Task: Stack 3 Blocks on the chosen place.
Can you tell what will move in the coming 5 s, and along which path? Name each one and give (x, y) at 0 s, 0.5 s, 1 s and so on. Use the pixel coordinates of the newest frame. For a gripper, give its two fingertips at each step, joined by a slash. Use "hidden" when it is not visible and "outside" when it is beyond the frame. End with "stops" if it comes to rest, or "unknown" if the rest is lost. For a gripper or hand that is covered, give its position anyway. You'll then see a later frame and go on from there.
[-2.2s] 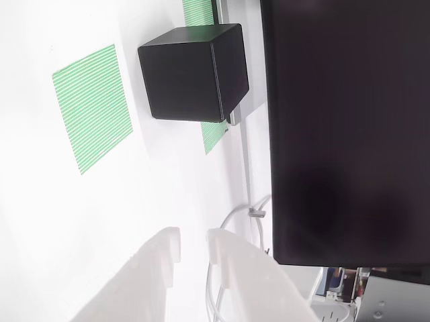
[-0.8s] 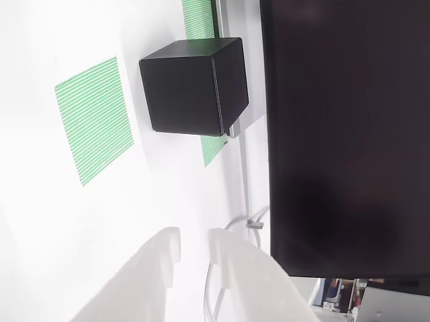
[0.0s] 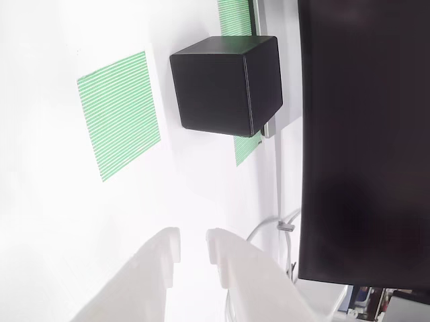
smooth black cube: (227, 85) (244, 77) (251, 70) (280, 106) (303, 143) (311, 160) (294, 192) (271, 217) (263, 214) stops
white robot gripper: (177, 228)/(208, 229) (177, 228)/(214, 229) (177, 228)/(274, 224) (177, 228)/(352, 225) (177, 228)/(394, 231) (177, 228)/(421, 237) (177, 228)/(405, 232) (176, 228)/(374, 226) (175, 228)/(362, 225) stops

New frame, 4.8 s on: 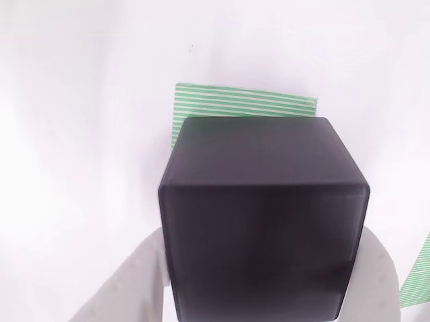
smooth black cube: (263, 214) (263, 214) (269, 206) (275, 198) (240, 209) (91, 244) (5, 294) hidden hidden hidden hidden
black cube with seam: hidden hidden hidden hidden hidden hidden hidden (321, 109) (311, 169) (292, 197) (274, 225)
white robot gripper: (175, 228)/(361, 225) (175, 228)/(361, 225) (176, 228)/(383, 229) (177, 227)/(406, 233) (177, 227)/(411, 233) (177, 227)/(411, 233) (177, 226)/(411, 232) (177, 226)/(429, 285) (177, 226)/(429, 288) (177, 226)/(406, 260) (176, 227)/(383, 232)

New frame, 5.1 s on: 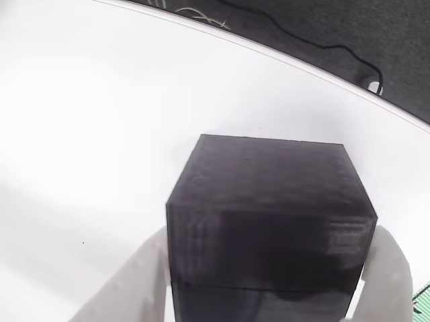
smooth black cube: hidden hidden hidden hidden (204, 195) (231, 130) (247, 133) (251, 129) (247, 131) (244, 143) (241, 155)
black cube with seam: (270, 231) (263, 227) (263, 227) (263, 227) (263, 227) (263, 227) (263, 227) (263, 227) (265, 223) (269, 212) (274, 201)
white robot gripper: (176, 227)/(378, 226) (175, 227)/(361, 224) (175, 227)/(361, 224) (175, 227)/(361, 224) (175, 227)/(361, 224) (175, 227)/(361, 225) (175, 227)/(361, 225) (175, 227)/(361, 225) (175, 227)/(367, 226) (176, 227)/(382, 228) (177, 227)/(397, 230)

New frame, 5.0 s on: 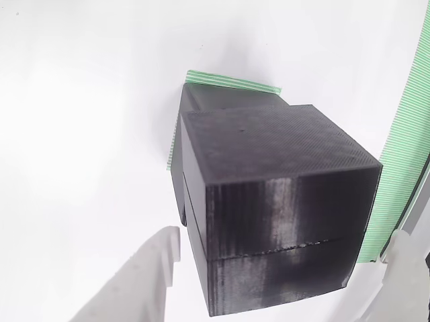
smooth black cube: hidden hidden hidden (26, 232) (106, 220) (187, 208) (259, 198) (295, 198) (311, 204) (287, 215) (262, 221)
white robot gripper: (177, 227)/(397, 230) (177, 228)/(398, 231) (177, 228)/(399, 231) (177, 228)/(400, 232) (177, 227)/(400, 232) (177, 227)/(400, 231) (177, 226)/(400, 231) (177, 226)/(400, 231) (177, 226)/(402, 231) (176, 226)/(388, 229) (174, 227)/(362, 225)

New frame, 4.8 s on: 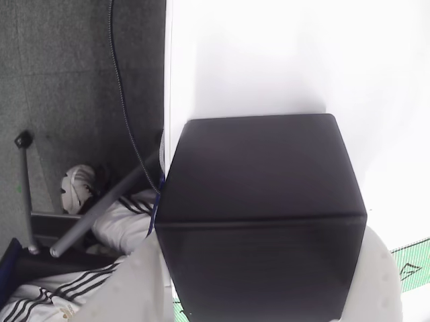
black cube with seam: hidden hidden hidden hidden hidden hidden (216, 25) (250, 18) (275, 17) (271, 42) (278, 46)
smooth black cube: (261, 221) (262, 221) (263, 221) (263, 221) (263, 221) (263, 221) (263, 221) (263, 222) (263, 223) (263, 223) (275, 221)
white robot gripper: (174, 227)/(362, 225) (174, 227)/(361, 225) (175, 227)/(361, 225) (175, 227)/(361, 225) (175, 227)/(361, 225) (175, 227)/(361, 225) (175, 227)/(361, 225) (175, 227)/(361, 225) (175, 227)/(361, 225) (175, 227)/(361, 225) (176, 228)/(381, 229)

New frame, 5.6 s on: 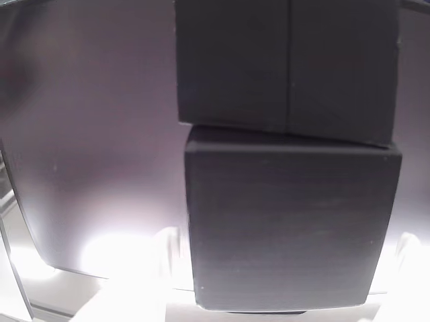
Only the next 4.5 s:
smooth black cube: hidden hidden hidden hidden (28, 8) (77, 51) (114, 95) (117, 115) (114, 123) (114, 123)
black cube with seam: (286, 52) (311, 52) (203, 36) (157, 35) (111, 33) (154, 69) (204, 106) (208, 116) (203, 118) (203, 118)
smooth black cube: (289, 218) (296, 212) (256, 174) (224, 124) (193, 73) (259, 90) (325, 125) (333, 128) (327, 124) (327, 124)
white robot gripper: (177, 228)/(405, 233) (177, 228)/(405, 233) (177, 227)/(405, 233) (177, 227)/(323, 231) (178, 227)/(242, 230) (178, 228)/(210, 229) stops

